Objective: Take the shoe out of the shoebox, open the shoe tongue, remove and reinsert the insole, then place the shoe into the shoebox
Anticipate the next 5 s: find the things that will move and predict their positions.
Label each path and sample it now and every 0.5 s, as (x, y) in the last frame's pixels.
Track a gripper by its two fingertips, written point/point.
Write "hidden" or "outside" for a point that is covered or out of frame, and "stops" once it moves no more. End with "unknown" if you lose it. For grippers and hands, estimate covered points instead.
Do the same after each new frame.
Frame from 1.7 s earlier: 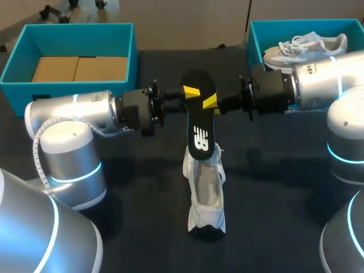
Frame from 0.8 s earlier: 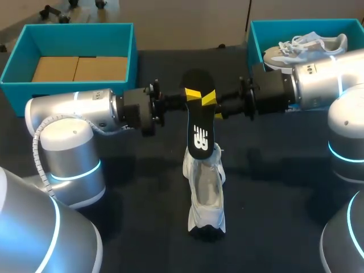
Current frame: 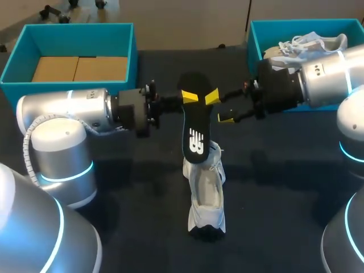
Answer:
black insole with white logo: (196, 118) (185, 130) (179, 139) (181, 149) (183, 158) (185, 167) (192, 176) (195, 189) (195, 193) (196, 203) (197, 211)
robot's left gripper: (197, 99)/(197, 101) (187, 111)/(187, 113) (181, 119)/(181, 121) (183, 129)/(183, 130) (184, 150)/(184, 152) (187, 149)/(186, 151) (193, 164)/(192, 166) (194, 181)/(193, 184) (194, 185)/(194, 187) (198, 197)/(197, 199) (199, 202)/(198, 204)
robot's right gripper: (206, 102)/(217, 118) (222, 117)/(233, 124) (233, 115)/(242, 121) (239, 133)/(248, 128) (247, 150)/(253, 135) (250, 154)/(256, 138) (247, 180)/(250, 154) (246, 201)/(250, 172) (250, 210)/(252, 179) (249, 216)/(250, 186) (240, 214)/(241, 184)

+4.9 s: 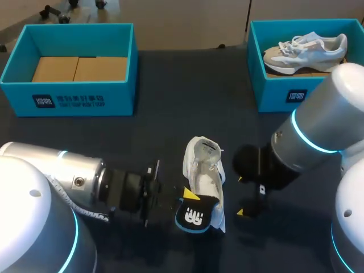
black insole with white logo: (197, 211) (195, 210) (195, 211) (198, 202) (194, 199) (194, 197) (194, 195) (193, 192) (193, 190) (193, 192) (194, 200)
robot's left gripper: (198, 201)/(198, 204) (197, 202)/(197, 204) (199, 203)/(199, 205) (202, 197)/(202, 199) (197, 194)/(196, 196) (196, 193)/(196, 195) (195, 192)/(194, 195) (194, 188)/(193, 190) (193, 185)/(193, 187) (194, 186)/(193, 188) (194, 191)/(194, 194)
robot's right gripper: (241, 214)/(243, 184) (237, 212)/(239, 183) (236, 211)/(238, 182) (235, 208)/(237, 179) stops

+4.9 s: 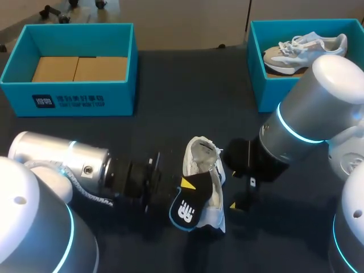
black insole with white logo: (193, 198) (196, 206) (200, 214) (204, 222) (204, 224) (206, 223) (208, 221) (209, 218) (210, 216) (210, 214) (211, 213)
robot's left gripper: (194, 190)/(194, 192) (197, 197)/(197, 200) (202, 202)/(202, 204) (206, 210)/(206, 213) (207, 211)/(206, 213) (209, 211)/(208, 213) (215, 210)/(215, 213) (214, 207)/(214, 209) (211, 205)/(211, 208) stops

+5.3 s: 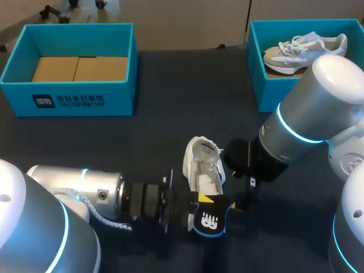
black insole with white logo: (211, 212) (210, 208) (209, 205) (208, 201) (208, 199) (208, 198) (208, 196) stops
robot's left gripper: (213, 204)/(212, 206) (212, 201)/(211, 203) (211, 200)/(211, 202) (210, 198)/(209, 200) (209, 197)/(209, 199) (208, 195)/(208, 197) (207, 192)/(207, 195) (207, 190)/(207, 192) (207, 191)/(207, 193) (208, 188)/(208, 196) (211, 188)/(211, 196)

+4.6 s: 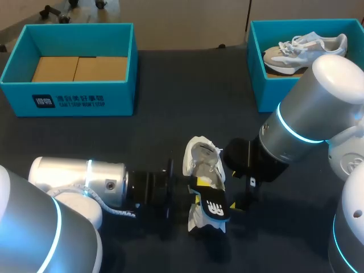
black insole with white logo: (210, 197) (211, 196) (211, 194) (210, 190) (209, 188) (208, 185) (209, 187) (209, 184) stops
robot's left gripper: (209, 188)/(208, 196) (212, 188)/(211, 196) (217, 190)/(216, 195) (215, 191)/(215, 194) (212, 189)/(212, 191) (214, 184)/(213, 191) (215, 188)/(214, 196) (216, 192)/(216, 195) (216, 188)/(215, 191) (218, 187)/(217, 192) (217, 190)/(216, 196)

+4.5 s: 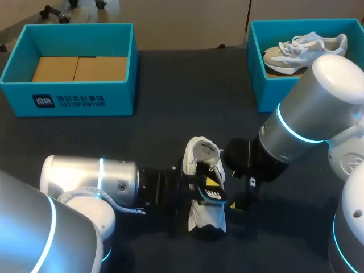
robot's left gripper: (218, 187)/(217, 192) (217, 190)/(216, 196) (215, 192)/(215, 195) (216, 189)/(216, 191) (216, 187)/(215, 194) (212, 193)/(212, 195) (214, 189)/(214, 191) (213, 186)/(211, 199) (208, 195)/(208, 197) (214, 191)/(213, 194) (209, 188)/(207, 197)

